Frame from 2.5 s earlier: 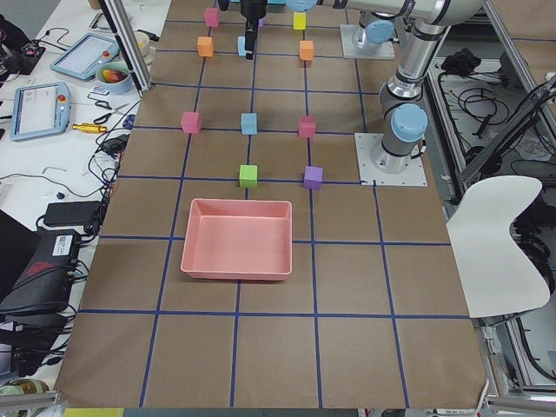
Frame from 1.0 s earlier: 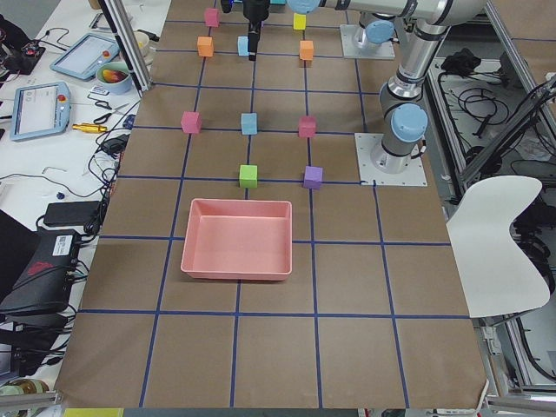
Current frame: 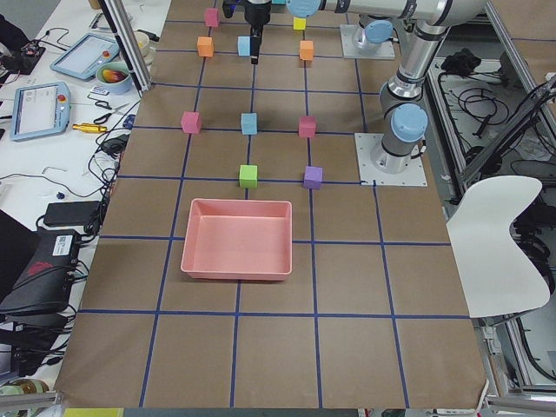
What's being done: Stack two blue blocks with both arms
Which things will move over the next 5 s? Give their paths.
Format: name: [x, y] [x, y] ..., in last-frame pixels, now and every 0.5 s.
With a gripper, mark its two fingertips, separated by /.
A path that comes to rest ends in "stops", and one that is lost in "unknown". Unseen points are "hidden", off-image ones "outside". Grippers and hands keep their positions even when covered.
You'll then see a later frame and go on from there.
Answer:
light blue block: [249, 123] [249, 123] [249, 123] [249, 123] [249, 123] [249, 123] [247, 122] [244, 120] [240, 117] [235, 110] [231, 104]
left gripper: [255, 64]/[255, 56] [249, 82]/[249, 74] [247, 98]/[247, 89] [248, 113]/[248, 104] [248, 129]/[248, 119] [248, 130]/[248, 122] [245, 128]/[246, 121] [242, 126]/[243, 119] [238, 122]/[239, 115] [234, 115]/[235, 108] [230, 109]/[231, 102]
right gripper: outside outside outside outside [244, 49]/[244, 42] [242, 48]/[242, 42] [241, 54]/[241, 48] [240, 62]/[240, 56] [240, 69]/[240, 63] [241, 75]/[241, 69] [241, 82]/[241, 75]

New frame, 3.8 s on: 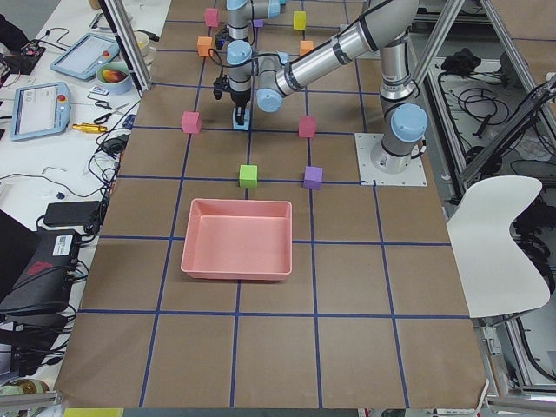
light blue block: [242, 119] [237, 112] [232, 106] [228, 99] [228, 91] [228, 82] [230, 75] [234, 73] [238, 71] stops
left gripper: [240, 124]/[241, 117] [235, 118]/[236, 111] [231, 111]/[232, 104] [227, 104]/[228, 97] [227, 96]/[228, 89] [228, 87]/[228, 80] [229, 80]/[229, 73] [233, 79]/[233, 71] [237, 78]/[237, 70] [237, 74]/[238, 65] [234, 67]/[235, 59]
right gripper: [240, 67]/[240, 61] [240, 73]/[240, 67] [241, 80]/[241, 73] [242, 86]/[242, 79] [241, 74]/[241, 67] [241, 63]/[241, 56] [241, 53]/[241, 46] [240, 50]/[240, 43] [240, 47]/[240, 40] outside outside

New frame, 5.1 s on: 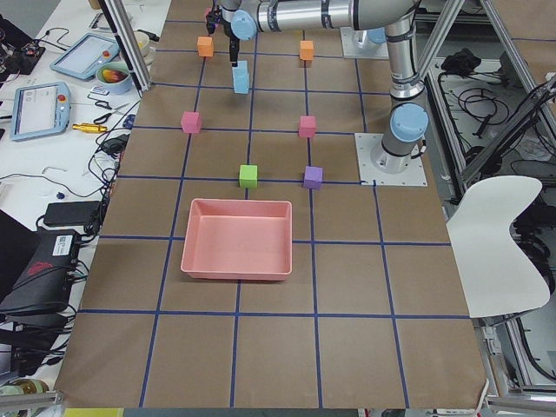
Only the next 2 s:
left gripper: [234, 66]/[235, 58] [243, 63]/[243, 55] [251, 60]/[252, 52] [258, 60]/[258, 52] [256, 66]/[256, 58]

